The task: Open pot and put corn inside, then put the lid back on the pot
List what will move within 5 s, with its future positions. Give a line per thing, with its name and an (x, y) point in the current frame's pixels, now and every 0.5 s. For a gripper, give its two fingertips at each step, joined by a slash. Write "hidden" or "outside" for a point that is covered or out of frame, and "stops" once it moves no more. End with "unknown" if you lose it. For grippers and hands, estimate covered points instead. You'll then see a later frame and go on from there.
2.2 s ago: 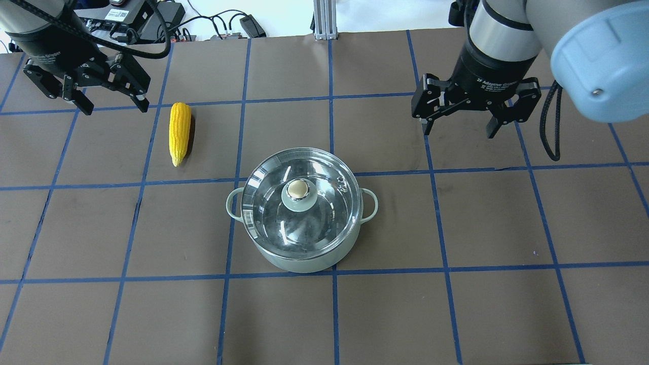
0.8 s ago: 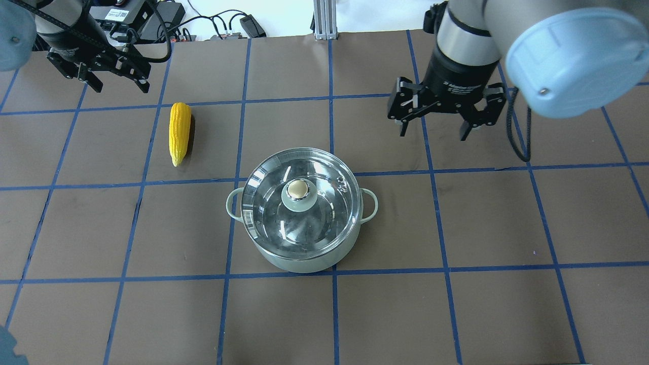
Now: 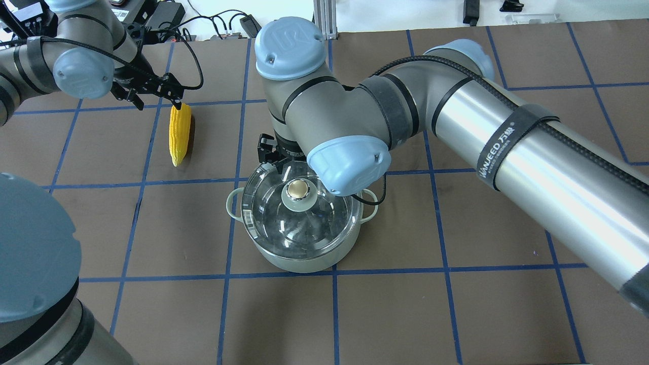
yellow corn cob: (180, 133) (180, 133) (180, 133) (176, 127) (163, 110) (154, 97) (187, 97) (244, 134) (282, 172) (293, 191) (300, 203)
glass pot lid with knob: (301, 203) (301, 203) (302, 203) (304, 200) (313, 190) (362, 164) (434, 149) (447, 150) (453, 151) stops
robot's left gripper: (144, 107)/(179, 106) (157, 123)/(189, 122) (166, 134)/(195, 133) (174, 135)/(189, 135) (158, 114)/(174, 114) (149, 102)/(161, 101) (186, 96)/(200, 95) (256, 126)/(270, 124) (273, 170)/(288, 169) (293, 189)/(308, 188) (290, 197)/(310, 196)
robot's right gripper: (279, 170)/(324, 176) (275, 185)/(318, 190) (284, 193)/(312, 196) (285, 192)/(309, 194) (294, 178)/(319, 180) (340, 151)/(369, 152) (425, 136)/(455, 135) (438, 138)/(469, 138) stops

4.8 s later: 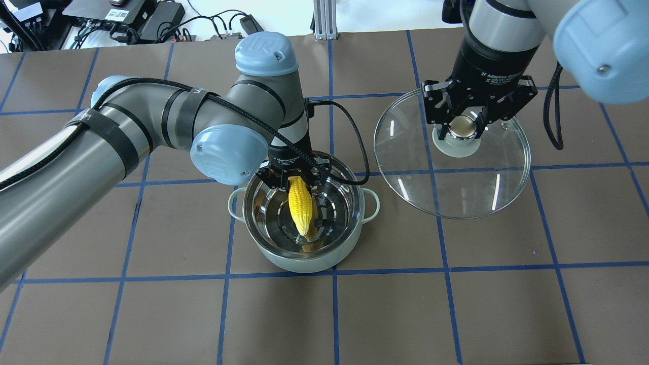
glass pot lid with knob: (452, 152) (452, 152) (452, 153) (437, 158) (352, 183) (298, 200) (298, 202) (303, 201) stops
robot's left gripper: (293, 195)/(309, 194) (274, 201)/(316, 199) (245, 171)/(288, 171) (188, 134)/(232, 133) (148, 118)/(193, 119) (134, 118)/(180, 118) (131, 116)/(178, 117) stops
robot's right gripper: (438, 139)/(468, 139) (438, 140)/(469, 139) (438, 141)/(468, 140) (429, 142)/(459, 142) (340, 161)/(368, 162) (278, 187)/(304, 190) (279, 190)/(304, 192) stops

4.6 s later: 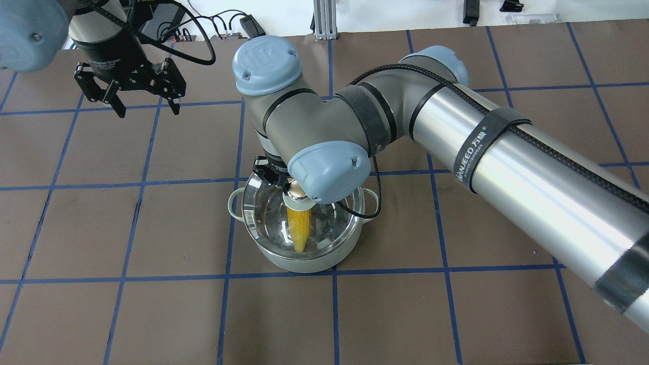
robot's right gripper: (284, 193)/(308, 196) (283, 192)/(306, 195) (282, 191)/(309, 194) (277, 190)/(314, 194) (282, 191)/(307, 194) (284, 191)/(308, 194) (284, 192)/(308, 195) (285, 192)/(309, 194) (285, 192)/(309, 195) (280, 190)/(314, 194) (292, 157)/(340, 164)

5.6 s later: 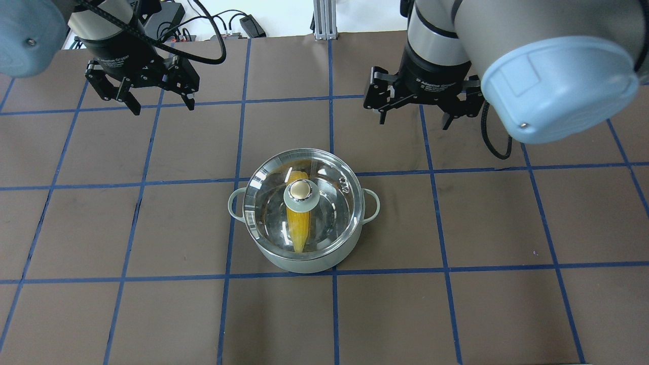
robot's right gripper: (378, 123)/(435, 130) (401, 121)/(459, 123) (418, 117)/(476, 118) stops

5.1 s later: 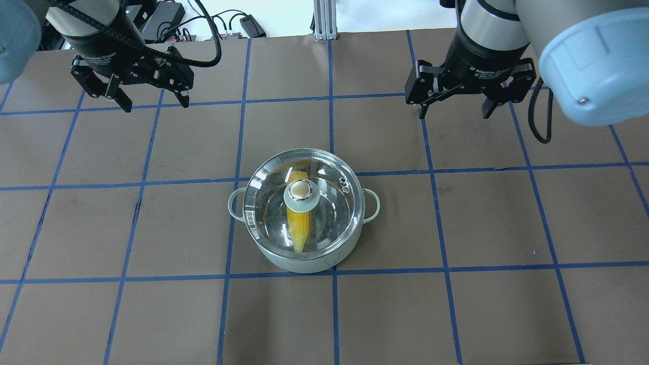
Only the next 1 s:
robot's right gripper: (420, 118)/(478, 119) (407, 119)/(465, 121) (392, 122)/(448, 124)

